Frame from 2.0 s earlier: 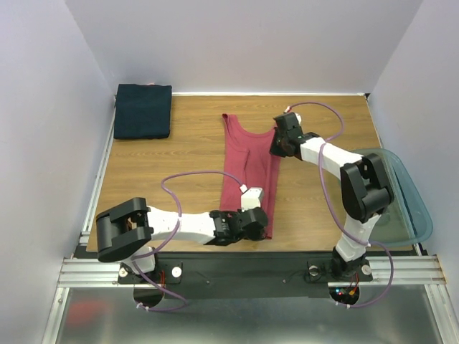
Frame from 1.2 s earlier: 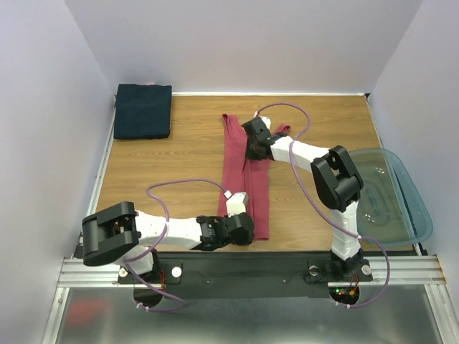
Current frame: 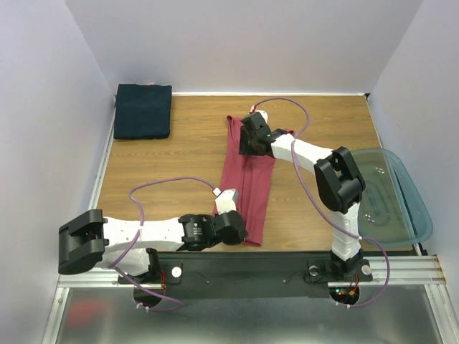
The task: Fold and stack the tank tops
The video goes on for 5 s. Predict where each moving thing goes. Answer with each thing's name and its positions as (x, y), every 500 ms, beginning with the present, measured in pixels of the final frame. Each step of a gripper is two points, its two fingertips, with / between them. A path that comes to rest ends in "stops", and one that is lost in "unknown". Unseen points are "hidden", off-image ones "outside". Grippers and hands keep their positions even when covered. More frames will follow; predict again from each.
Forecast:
robot's left gripper: (246, 233)/(247, 233) (244, 237)/(245, 236) (244, 237)/(245, 237) (245, 237)/(246, 237) (245, 237)/(246, 237) (245, 236)/(246, 236) (244, 233)/(245, 233) (238, 234)/(239, 234) (236, 236)/(236, 236) (231, 236)/(237, 235) (227, 233)/(234, 232)
robot's right gripper: (242, 150)/(253, 151) (247, 154)/(257, 154) (249, 160)/(256, 160) (255, 160)/(256, 160) (257, 158)/(257, 158) (256, 153)/(256, 153) (252, 149)/(252, 149) (251, 155)/(251, 155) (251, 156)/(251, 156) stops

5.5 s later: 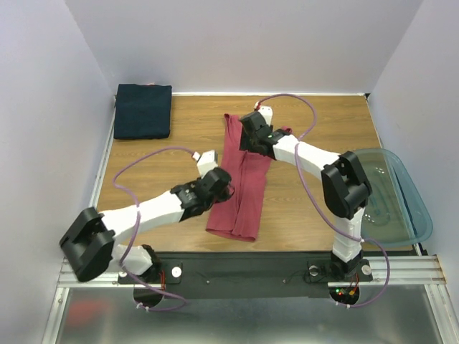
robot's left gripper: (223, 190)/(228, 189) (230, 160)/(233, 159) (245, 164)/(248, 164) (257, 178)/(260, 178) (259, 184)/(262, 185) (260, 184)/(263, 184) (261, 184)/(263, 184) (262, 177)/(266, 177) (223, 127)/(227, 126) (206, 124)/(208, 122) (199, 134)/(201, 133)
robot's right gripper: (245, 145)/(260, 146) (277, 139)/(287, 142) (288, 130)/(298, 133) (291, 128)/(291, 128) (287, 119)/(287, 119) (275, 116)/(275, 116) (267, 123)/(270, 123) (263, 119)/(275, 121) (257, 106)/(269, 109) (231, 105)/(243, 106) (219, 116)/(232, 115)

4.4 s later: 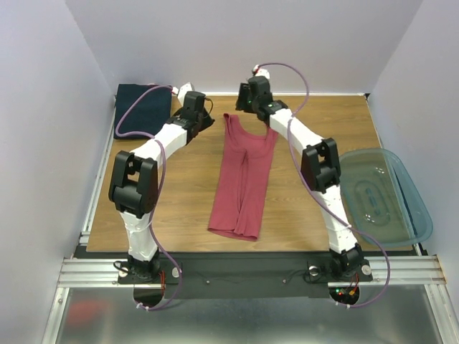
robot's left gripper: (207, 121)/(210, 120) (199, 135)/(201, 133) (199, 133)/(201, 132) (199, 133)/(202, 131) (200, 134)/(202, 132) (202, 138)/(205, 136) (222, 162)/(223, 161) (226, 175)/(226, 175) stops
robot's right gripper: (235, 104)/(246, 105) (218, 117)/(231, 116) (221, 113)/(232, 111) (221, 117)/(228, 115) (226, 113)/(226, 113) (235, 115)/(235, 115) (244, 113)/(244, 113) (249, 114)/(249, 114) (257, 112)/(257, 112) (256, 112)/(256, 112) (258, 119)/(258, 119)

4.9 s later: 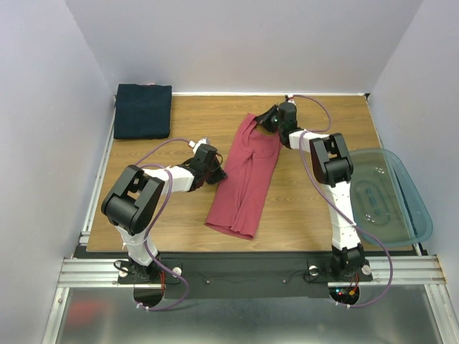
robot's left gripper: (227, 176)/(227, 176) (227, 176)/(227, 176) (226, 176)/(227, 176) (224, 171)/(224, 171) (203, 202)/(209, 199) (202, 216)/(208, 210) (205, 230)/(211, 222) (207, 228)/(213, 219) (208, 220)/(209, 219) (196, 209)/(197, 208) (182, 198)/(182, 198)
robot's right gripper: (257, 118)/(257, 118) (257, 117)/(260, 119) (261, 117)/(264, 121) (263, 121)/(267, 124) (239, 175)/(245, 175) (238, 224)/(250, 216) (240, 240)/(254, 226) (243, 243)/(253, 231) (245, 239)/(248, 234) (233, 239)/(233, 238) (203, 242)/(203, 241)

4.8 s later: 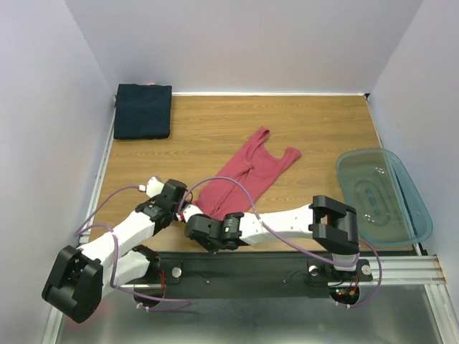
red tank top: (242, 178) (243, 174) (245, 170) (248, 166) (251, 164) (254, 162) (257, 160) stops
robot's left gripper: (188, 205)/(188, 205) (181, 191)/(181, 191) (193, 174)/(194, 173) (210, 156)/(210, 155) (226, 148)/(226, 148) (238, 142)/(238, 141) (251, 134)/(251, 134) (255, 140)/(264, 134) (226, 144)/(233, 137) (216, 158)/(225, 151) (218, 157)/(225, 151)
robot's right gripper: (209, 244)/(210, 243) (202, 229)/(202, 229) (212, 203)/(213, 203) (229, 189)/(229, 189) (239, 177)/(239, 177) (252, 172)/(252, 172) (261, 171)/(261, 171) (265, 171)/(282, 170) (246, 174)/(256, 172) (228, 184)/(237, 180) (229, 188)/(236, 184)

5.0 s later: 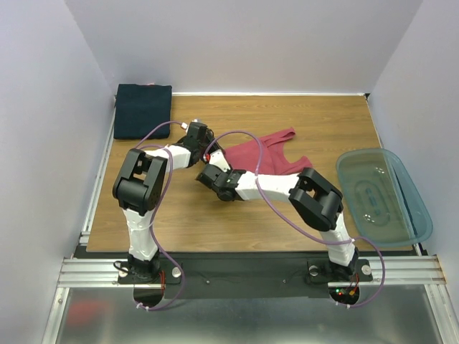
red tank top: (259, 160) (257, 162) (252, 165) (247, 168) (226, 170) (208, 169) (223, 166) (235, 165) (239, 167) (237, 173) (235, 179)
robot's left gripper: (218, 157)/(225, 151) (212, 161)/(220, 155) (206, 168)/(212, 162) (211, 167)/(212, 165) (182, 156)/(182, 156) (192, 139)/(192, 139) (223, 132)/(223, 132) (237, 134)/(244, 130) (219, 124)/(228, 117) (226, 159)/(232, 154) (226, 152)/(232, 148)
robot's right gripper: (229, 188)/(236, 184) (231, 190)/(231, 190) (226, 196)/(226, 196) (225, 197)/(225, 196) (195, 192)/(195, 192) (194, 186)/(194, 186) (242, 168)/(242, 168) (264, 166)/(270, 167) (267, 156)/(280, 159) (246, 151)/(262, 151) (240, 185)/(256, 187)

